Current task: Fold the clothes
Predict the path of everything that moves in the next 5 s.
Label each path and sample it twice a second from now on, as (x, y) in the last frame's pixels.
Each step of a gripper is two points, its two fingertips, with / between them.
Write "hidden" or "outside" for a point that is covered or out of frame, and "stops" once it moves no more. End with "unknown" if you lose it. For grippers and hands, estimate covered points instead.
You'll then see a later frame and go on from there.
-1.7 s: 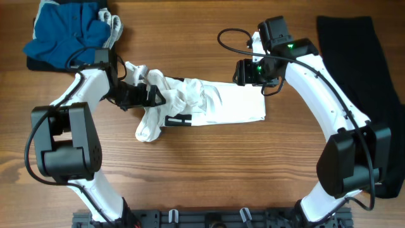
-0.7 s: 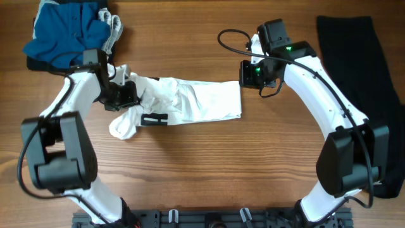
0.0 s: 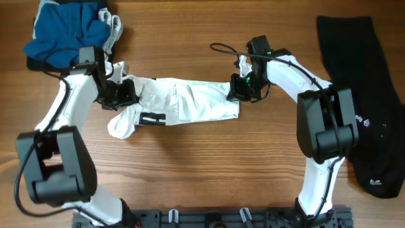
white T-shirt with black print: (175, 102) (195, 97) (204, 97) (207, 98) (207, 98) (208, 99) (218, 100) (222, 99) stops
robot's left gripper: (136, 100)/(136, 99) (183, 80)/(183, 80) (210, 87)/(210, 87) (213, 91)/(213, 91) (212, 91)/(213, 91) (213, 91)/(214, 91) (223, 93)/(235, 95) (218, 90)/(245, 95) (124, 62)/(155, 52) (118, 67)/(148, 56) (117, 67)/(148, 56)
robot's right gripper: (228, 99)/(228, 99) (226, 99)/(226, 99) (224, 98)/(224, 98) (269, 49)/(269, 49) (267, 50)/(267, 50) (267, 50)/(267, 50) (267, 50)/(267, 50) (291, 44)/(291, 44) (244, 69)/(255, 73) (233, 76)/(237, 76) (262, 72)/(265, 72)

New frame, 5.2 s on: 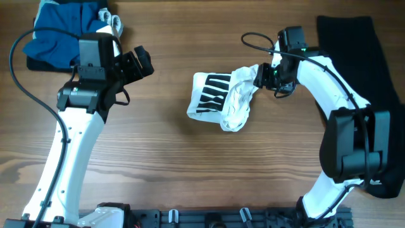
white T-shirt with black print: (223, 98) (222, 98) (222, 99) (222, 99) (222, 99) (226, 101) (232, 104) (233, 106) (235, 106) (239, 108) (240, 108)
robot's left gripper: (117, 68)/(148, 57) (111, 69)/(143, 58) (109, 69)/(141, 57) (109, 69)/(141, 57) (105, 70)/(137, 58) (101, 72)/(133, 59) stops
robot's right gripper: (256, 83)/(270, 87) (225, 88)/(239, 90) (228, 99)/(229, 99) (250, 107)/(250, 107) (229, 103)/(244, 104) (240, 105)/(240, 105) (256, 115)/(256, 115) (246, 116)/(255, 118) (244, 134)/(251, 135) (268, 139)/(269, 139) (266, 135)/(280, 140)

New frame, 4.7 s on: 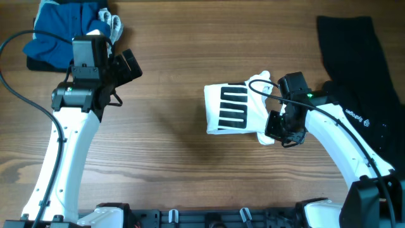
white T-shirt with black print: (240, 108) (240, 109) (240, 109) (241, 108) (204, 82) (187, 71) (183, 69) (180, 71) (171, 76) (165, 78) (162, 78)
robot's left gripper: (101, 74)/(133, 61) (123, 74)/(153, 65) (221, 88)/(243, 105) (228, 94)/(244, 116) (180, 68)/(201, 85) (161, 54)/(183, 73) (155, 85)/(175, 86) (162, 92)/(163, 92) (131, 88)/(142, 90) (160, 59)/(184, 67) (180, 71)/(202, 80)
robot's right gripper: (273, 137)/(274, 137) (265, 94)/(289, 103) (287, 75)/(312, 89) stops

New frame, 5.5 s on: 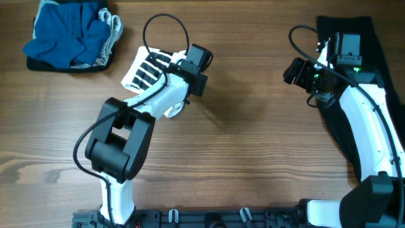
white T-shirt with black print: (159, 78) (159, 78) (160, 78) (160, 78) (164, 75) (149, 49) (65, 18) (60, 19) (60, 22) (72, 28) (78, 30)
robot's left gripper: (174, 73)/(195, 81) (175, 73)/(196, 83) (161, 69)/(187, 79) (163, 73)/(189, 84) (173, 74)/(174, 74) (140, 38)/(142, 39) outside (16, 6)/(19, 6) (65, 20)/(68, 20) (76, 16)/(109, 18) outside

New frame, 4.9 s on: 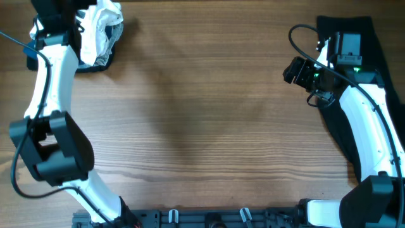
robot's left gripper: outside (57, 25)/(86, 21) (46, 25)/(77, 19) (40, 15)/(82, 10) (43, 21)/(85, 16) (44, 21)/(85, 16) (44, 21)/(85, 16) (44, 22)/(85, 17) (44, 22)/(85, 17) (44, 22)/(85, 17) (57, 27)/(98, 24)
robot's right gripper: (285, 73)/(310, 85) (285, 73)/(309, 86) (285, 62)/(313, 74) (313, 17)/(352, 23) (340, 34)/(390, 37) (318, 52)/(365, 48) (280, 112)/(316, 103) (273, 122)/(305, 114) stops

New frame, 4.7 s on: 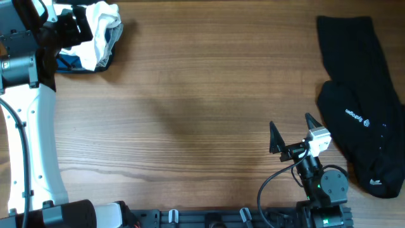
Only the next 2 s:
robot's left gripper: (44, 22)/(85, 17) (70, 49)/(109, 47) (98, 108)/(133, 108) (102, 122)/(135, 121) (102, 122)/(136, 122)

